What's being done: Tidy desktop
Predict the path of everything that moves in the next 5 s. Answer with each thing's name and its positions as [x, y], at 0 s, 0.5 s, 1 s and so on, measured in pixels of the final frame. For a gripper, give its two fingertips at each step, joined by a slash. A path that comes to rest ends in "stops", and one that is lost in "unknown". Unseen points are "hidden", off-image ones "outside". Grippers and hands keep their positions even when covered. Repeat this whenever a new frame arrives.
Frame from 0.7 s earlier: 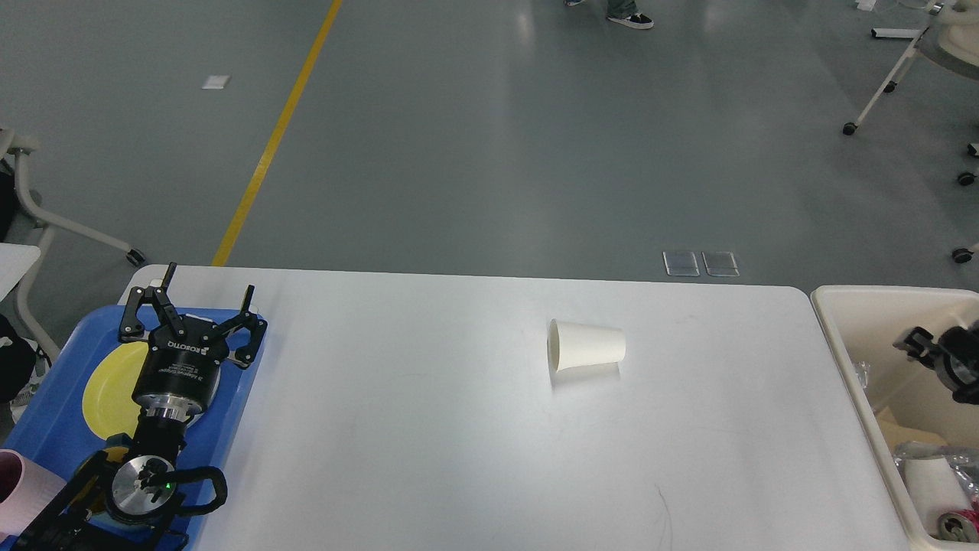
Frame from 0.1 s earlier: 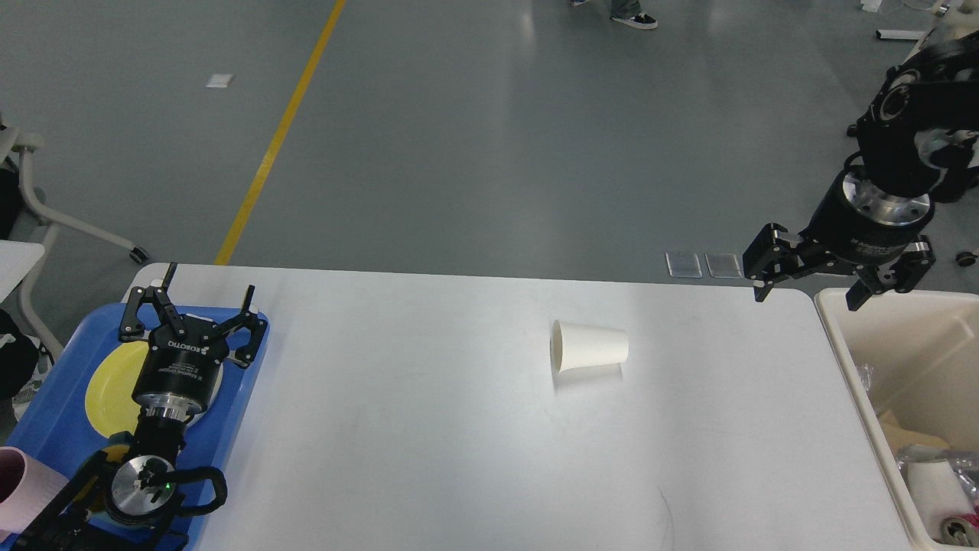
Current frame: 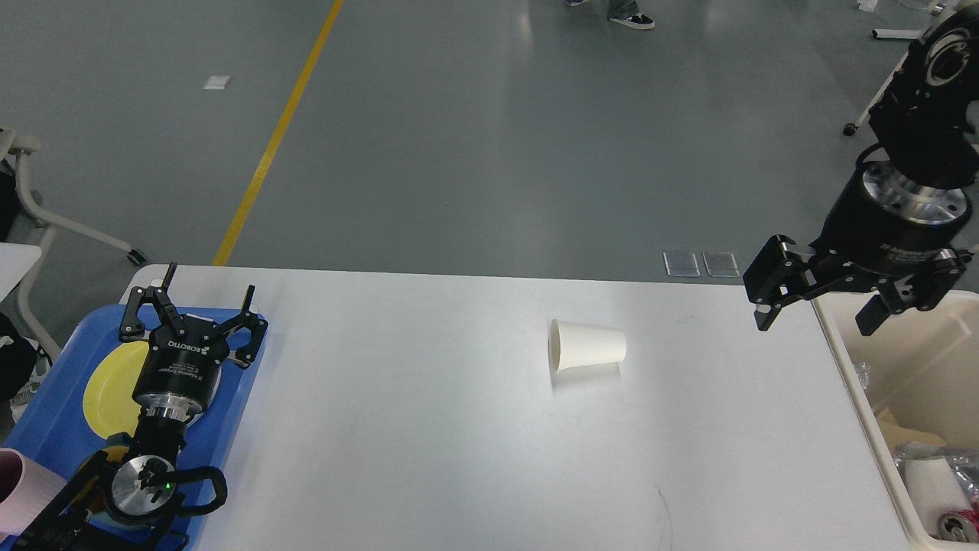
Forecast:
white paper cup: [587, 346] [587, 346] [587, 346] [587, 346] [587, 346] [587, 346] [588, 350] [592, 350] [605, 329] [679, 305] [747, 310]
robot's right gripper: [763, 327]/[858, 329] [755, 307]/[851, 325] [655, 257]/[716, 309] [573, 289]/[604, 347] [568, 311]/[581, 366] [574, 322]/[584, 376] [573, 329]/[581, 372] [579, 339]/[583, 362] [596, 336]/[596, 336] [680, 302]/[680, 302] [772, 331]/[772, 331]

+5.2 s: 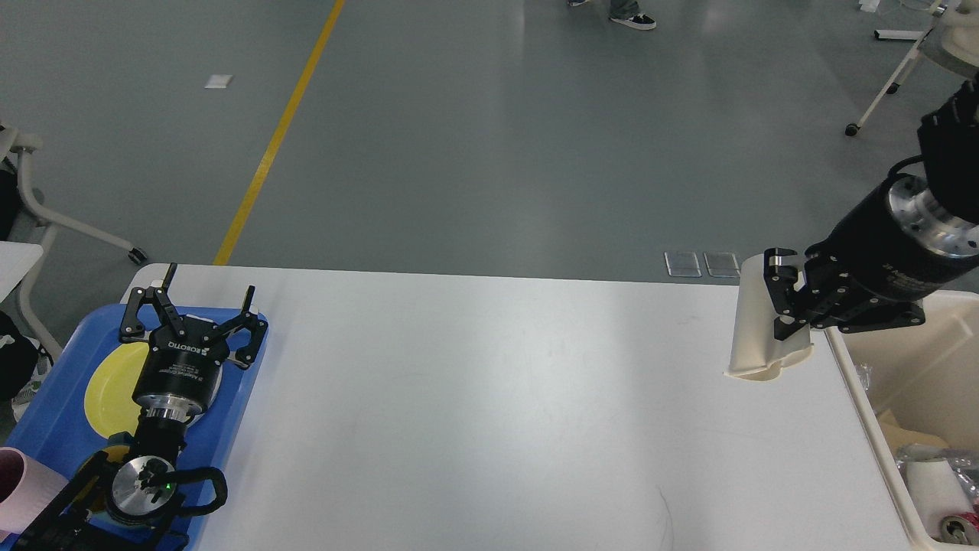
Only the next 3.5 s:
white paper cup: [766, 320] [955, 318] hidden hidden hidden [970, 488] [969, 490] hidden
robot's right gripper: [783, 331]/[783, 331] outside outside outside outside outside [943, 277]/[925, 336] [845, 239]/[792, 280]

